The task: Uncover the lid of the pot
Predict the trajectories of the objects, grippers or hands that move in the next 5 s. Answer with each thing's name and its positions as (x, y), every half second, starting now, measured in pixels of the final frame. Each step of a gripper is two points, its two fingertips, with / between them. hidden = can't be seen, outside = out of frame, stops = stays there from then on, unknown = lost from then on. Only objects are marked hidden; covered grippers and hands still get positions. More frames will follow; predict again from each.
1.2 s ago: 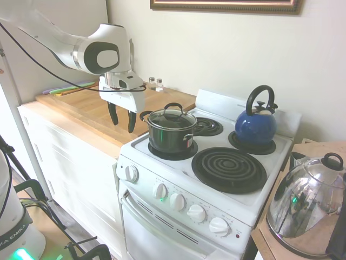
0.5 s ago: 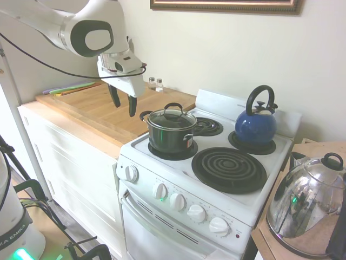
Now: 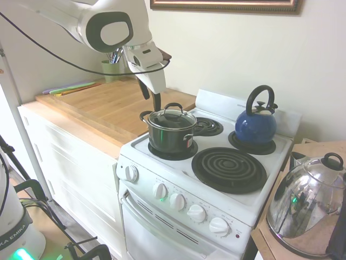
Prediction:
glass pot lid with black handle: (172, 118) (172, 118) (172, 118) (172, 118) (174, 118) (175, 116) (172, 102) (140, 79) (125, 76) (130, 89) (131, 96)
gripper: (158, 109)/(148, 98) (172, 110)/(166, 99) (174, 110)/(168, 101) (172, 110)/(169, 105) (172, 108)/(172, 107) (176, 107)/(176, 107) (172, 93)/(172, 93) (136, 63)/(136, 63) (123, 63)/(123, 63) (129, 81)/(129, 81) (129, 89)/(129, 89)

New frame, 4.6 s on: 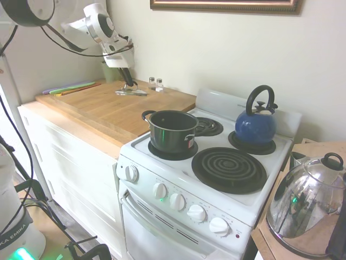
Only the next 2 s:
glass pot lid with black handle: (131, 92) (131, 97) (130, 102) (132, 106) (131, 107)
gripper: (130, 83)/(130, 83) (129, 92)/(129, 92) (130, 94)/(130, 94) (130, 99)/(130, 99) (129, 97)/(129, 97)

